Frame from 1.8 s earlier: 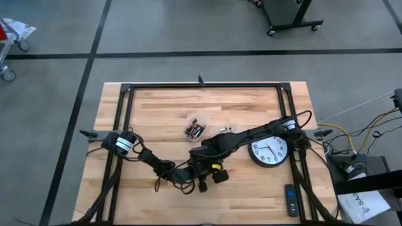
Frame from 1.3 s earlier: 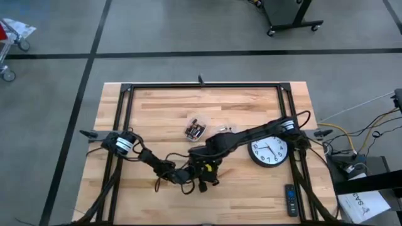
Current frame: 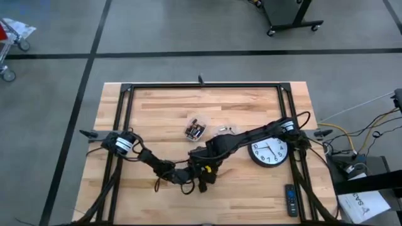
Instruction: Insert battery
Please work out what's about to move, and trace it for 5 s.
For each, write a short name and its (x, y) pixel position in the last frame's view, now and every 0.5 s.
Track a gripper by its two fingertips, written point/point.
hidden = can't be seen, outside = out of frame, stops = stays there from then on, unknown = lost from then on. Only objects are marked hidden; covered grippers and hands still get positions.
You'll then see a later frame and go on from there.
small black flashlight: hidden hidden hidden (146, 143) (138, 141) (143, 143) (138, 143) (136, 142) (139, 142) stops
left gripper: (210, 168)/(212, 174) (208, 163)/(210, 168) (176, 151)/(180, 155) (145, 140)/(150, 143) (136, 138)/(141, 141) (141, 139)/(147, 141) (137, 139)/(142, 141) (139, 141)/(145, 143) (167, 150)/(172, 156) (184, 154)/(187, 159) (192, 148)/(194, 150)
right gripper: (207, 174)/(212, 169) (208, 175)/(209, 164) (205, 182)/(206, 176) (203, 189)/(203, 187) (204, 194)/(204, 192) (204, 191)/(204, 190) (206, 192)/(206, 190) (208, 190)/(208, 188) (216, 177)/(216, 174) (226, 163)/(227, 161) (226, 150)/(227, 147)

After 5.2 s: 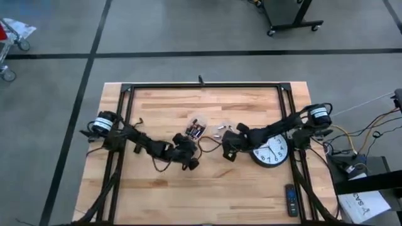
round black wall clock: (268, 148) (268, 148) (268, 148) (268, 148) (261, 149) (233, 153) (231, 154) (229, 154) (225, 157) (215, 168) (214, 168)
clear tub of dark batteries: (196, 128) (192, 117) stops
clear tub of silver batteries: (224, 132) (217, 117) stops
left gripper: (195, 143)/(197, 145) (194, 132)/(196, 134) (204, 154)/(205, 156) (207, 178)/(207, 180) (211, 183)/(211, 187) (217, 181)/(217, 188) (215, 170)/(216, 179) (214, 158)/(214, 169) (210, 155)/(211, 165) (197, 163)/(195, 173) (196, 164)/(194, 173)
right gripper: (222, 144)/(224, 142) (216, 131)/(217, 128) (232, 148)/(233, 143) (249, 158)/(251, 146) (243, 161)/(246, 150) (227, 169)/(228, 161) (233, 165)/(235, 156) (240, 160)/(242, 151) (234, 164)/(235, 155) (232, 173)/(232, 164) (232, 176)/(232, 165)

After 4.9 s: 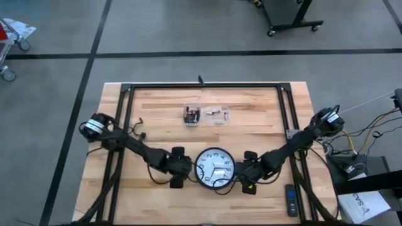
round black wall clock: (215, 168) (213, 168) (210, 168) (207, 168) (203, 168) (203, 168) (202, 168) (200, 167) (201, 164) stops
left gripper: (195, 164)/(194, 173) (196, 164)/(195, 172) (194, 164)/(193, 172) (191, 164)/(189, 172) (187, 164)/(186, 172) (186, 161)/(186, 168) stops
right gripper: (232, 176)/(233, 165) (228, 176)/(229, 166) (226, 176)/(226, 166) (223, 175)/(224, 166) (221, 175)/(222, 166) (221, 177)/(222, 165) (220, 178)/(222, 163) (218, 178)/(220, 161) (215, 176)/(219, 155) (215, 175)/(221, 153) (215, 175)/(221, 152)

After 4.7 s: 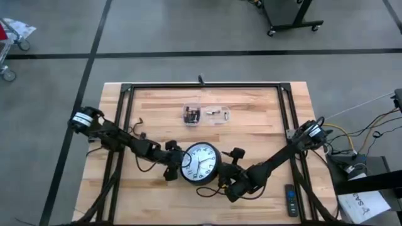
round black wall clock: (201, 164) (200, 163) (199, 163) (200, 164) (199, 163) (202, 165) (209, 162) (216, 158) stops
left gripper: (185, 161)/(185, 166) (184, 161)/(184, 167) (183, 162)/(183, 168) (183, 162)/(183, 168) (183, 162)/(182, 169) (179, 164)/(179, 170) (184, 171)/(184, 177) (193, 180)/(192, 186) (195, 173)/(196, 180) (196, 166)/(200, 173) (198, 159)/(204, 167)
right gripper: (215, 175)/(221, 152) (215, 175)/(221, 152) (214, 175)/(219, 153) (209, 177)/(209, 158) (209, 176)/(208, 161) (210, 174)/(209, 163) (212, 166)/(212, 158) (215, 156)/(215, 151) (216, 152)/(216, 148) (217, 148)/(217, 144) (218, 144)/(218, 140)

